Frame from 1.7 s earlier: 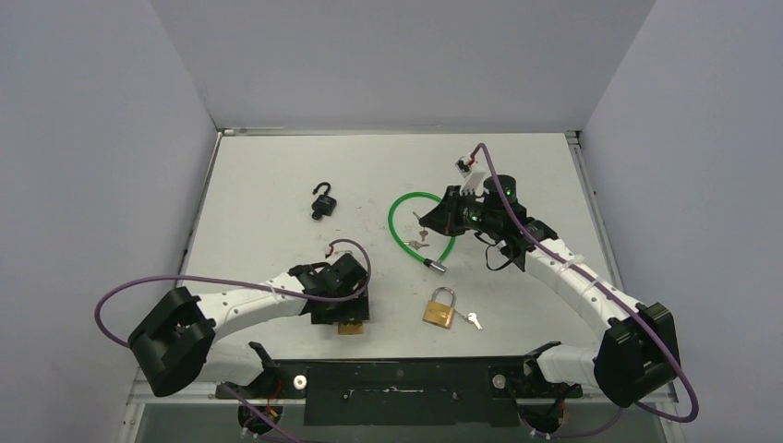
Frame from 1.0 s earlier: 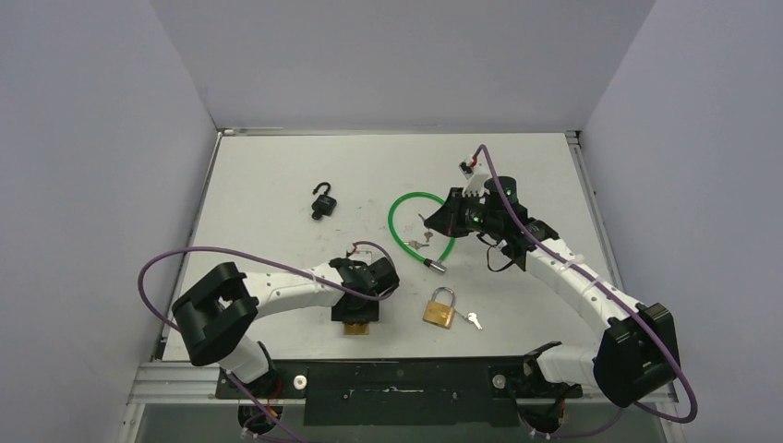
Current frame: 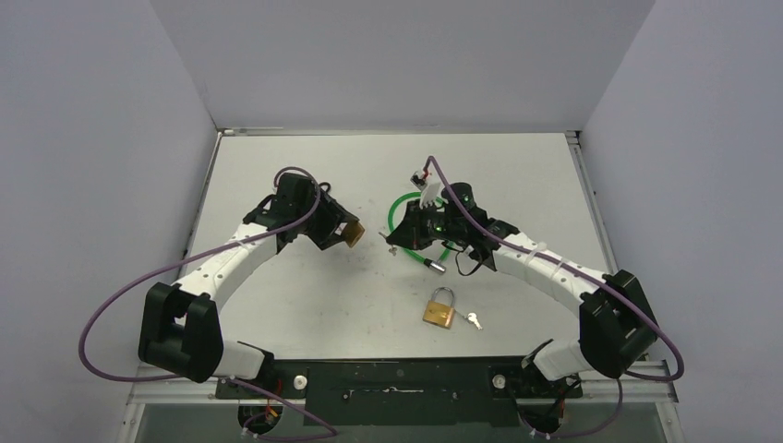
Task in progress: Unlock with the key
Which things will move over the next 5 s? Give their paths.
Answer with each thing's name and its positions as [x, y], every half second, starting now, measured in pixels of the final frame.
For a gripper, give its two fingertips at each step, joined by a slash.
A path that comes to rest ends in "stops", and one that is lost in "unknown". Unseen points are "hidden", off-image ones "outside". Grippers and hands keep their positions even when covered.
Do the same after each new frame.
long-shackle brass padlock: [344, 228] [350, 224] [354, 221] [353, 221] [352, 220] [352, 220] [351, 220] [350, 219] [350, 218] [351, 201] [357, 194]
small padlock keys on a ring: [390, 245] [384, 246] [380, 247] [380, 246] [379, 245] [378, 244] [377, 243] [375, 241] [371, 237] [368, 225] [370, 222]
robot's left gripper: [344, 236]/[356, 220] [355, 229]/[363, 211] [354, 229]/[363, 211] [354, 229]/[362, 212] [353, 228]/[362, 211] [353, 228]/[361, 211] [352, 229]/[361, 212] [352, 229]/[360, 211] [352, 228]/[360, 210] [352, 213]/[357, 196] [352, 196]/[358, 182]
robot's right gripper: [387, 240]/[389, 239] [376, 242]/[378, 241] [376, 241]/[378, 240] [377, 236]/[379, 235] [376, 238]/[378, 237] [373, 236]/[375, 235] [373, 236]/[376, 235] [373, 233]/[375, 233] [367, 228]/[370, 227] [366, 215]/[368, 216] [368, 197]/[374, 204]

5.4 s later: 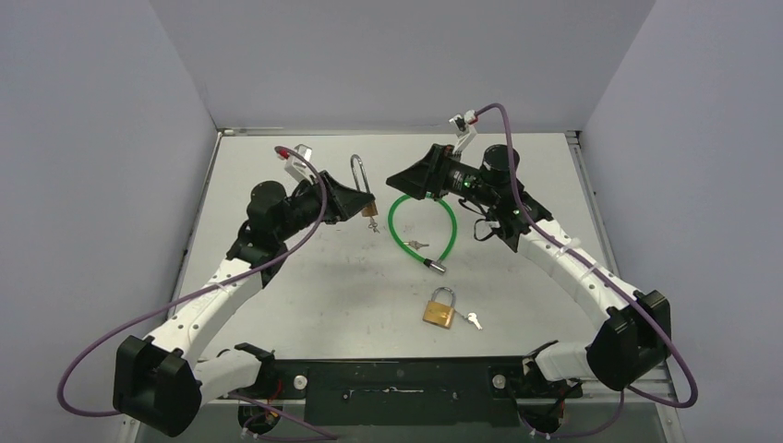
long-shackle brass padlock: [365, 193] [375, 197] [386, 202] [373, 206] [355, 210] [339, 218] [341, 248] [328, 254] [306, 253] [301, 254] [297, 255]
small padlock keys on a ring: [373, 225] [380, 233] [386, 240] [369, 242] [346, 244] [330, 249] [340, 271] [330, 273] [311, 269] stops
robot's left gripper: [362, 196]/[372, 195] [382, 181]/[382, 195] [391, 193]/[388, 208] [384, 192]/[386, 205] [354, 198]/[368, 205] [323, 221]/[342, 221] [331, 252]/[348, 249] [318, 258]/[336, 253] [294, 262]/[312, 256] [277, 255]/[304, 244] [286, 233]/[312, 219]
robot's right gripper: [388, 179]/[402, 176] [382, 179]/[389, 169] [382, 178]/[384, 163] [385, 172]/[386, 169] [389, 191]/[392, 190] [390, 189]/[403, 191] [395, 194]/[410, 197] [402, 198]/[418, 201] [420, 218]/[440, 220] [433, 243]/[448, 243] [417, 249]/[426, 247]

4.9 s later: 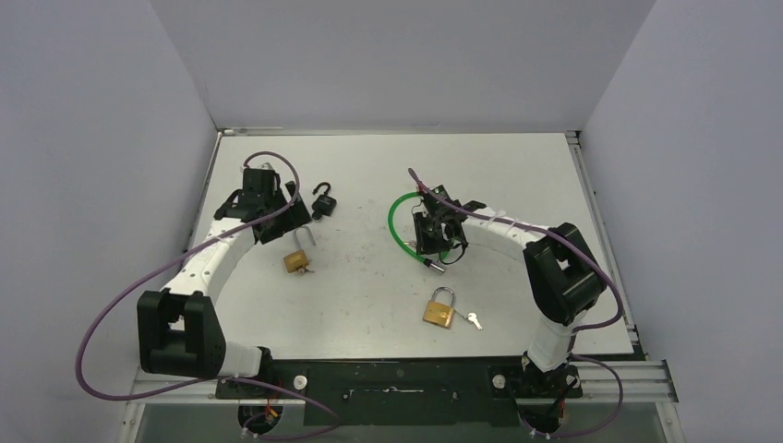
small silver cable-lock keys: [417, 245] [414, 242] [412, 240] [413, 240] [415, 239] [403, 220] [391, 213] [385, 218] [385, 215] [386, 208] [390, 196]
robot's left gripper: [282, 234]/[309, 220] [294, 239]/[319, 224] [299, 238]/[322, 223] [300, 238]/[323, 223] [307, 240]/[329, 225] [338, 229]/[358, 212] [376, 208]/[389, 199] [384, 202]/[389, 199] [386, 205]/[388, 204] [394, 185]/[395, 186] [396, 178]/[396, 181]
robot's right gripper: [419, 253]/[428, 251] [416, 247]/[422, 246] [412, 243]/[422, 241] [412, 239]/[419, 238] [412, 237]/[415, 237] [401, 220]/[404, 219] [386, 217]/[388, 216] [384, 220]/[386, 218] [382, 220]/[389, 216] [402, 188]/[412, 175] [395, 200]/[388, 177]

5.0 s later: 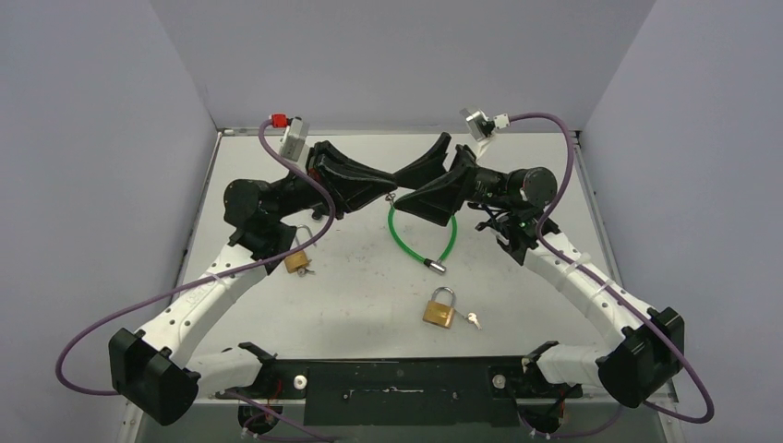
small silver cable-lock keys: [390, 196] hidden [388, 192] [388, 189] [389, 187] [390, 186] [392, 186] [395, 190] [394, 190] [421, 183] [477, 218]
robot's left gripper: [396, 178]/[396, 180] [397, 181]/[397, 184] [393, 155]/[397, 170] [377, 164]/[391, 160] [392, 178]/[393, 177] [394, 162]/[395, 162] [397, 160]/[398, 161] [403, 164]/[403, 165] [402, 162]/[403, 163] [375, 156]/[394, 162] [426, 220]/[450, 227]
robot's right gripper: [395, 200]/[388, 177] [385, 200]/[379, 184] [378, 186]/[377, 180] [382, 188]/[388, 182] [380, 196]/[386, 190] [402, 178]/[414, 170] [402, 182]/[401, 170] [396, 178]/[395, 172] [391, 178]/[391, 176] [417, 172]/[418, 171] [485, 208]/[488, 209]

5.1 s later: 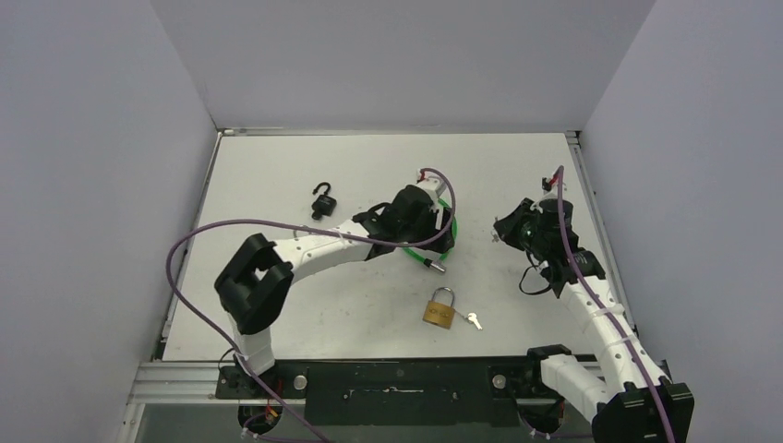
green cable lock: [422, 230] [422, 230] [423, 229] [423, 227] [434, 218] [390, 229] [373, 240] [363, 250] [361, 257] stops
robot's left gripper: [428, 235]/[452, 242] [444, 239]/[459, 243] [450, 230]/[457, 232] [452, 231]/[454, 231] [449, 211]/[451, 212] [397, 231]/[399, 231] [375, 249]/[377, 248] [355, 273]/[366, 268] [344, 284]/[365, 273] [356, 256]/[382, 247] [382, 254]/[401, 252]

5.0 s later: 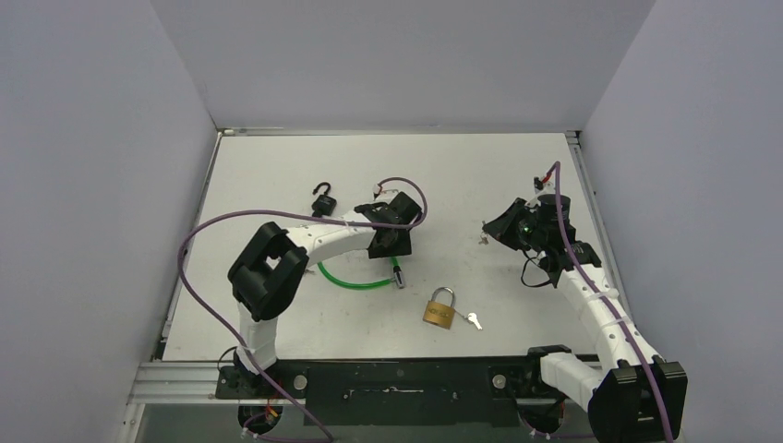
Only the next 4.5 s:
small silver cable-lock keys: [485, 236] [487, 238] [458, 236] [425, 255] [420, 254] [418, 252] [417, 241] [419, 228] [423, 201] [427, 193]
green cable lock: [360, 257] [360, 257] [360, 245] [375, 222] [376, 221] [374, 221] [377, 221] [385, 212] [387, 189] [390, 184]
robot's left gripper: [382, 255]/[401, 253] [389, 261]/[395, 261] [392, 248]/[395, 247] [400, 210]/[402, 208] [401, 211]/[403, 209] [399, 212]/[401, 210] [399, 206]/[400, 204] [398, 194]/[398, 192] [396, 166]/[395, 163] [401, 162]/[400, 160]
robot's right gripper: [484, 227]/[487, 229] [487, 229]/[490, 231] [457, 229]/[460, 229] [421, 250]/[424, 248] [418, 245]/[421, 244] [417, 245]/[420, 244] [415, 233]/[418, 232] [416, 219]/[419, 219] [422, 188]/[422, 191] [433, 178]/[429, 195]

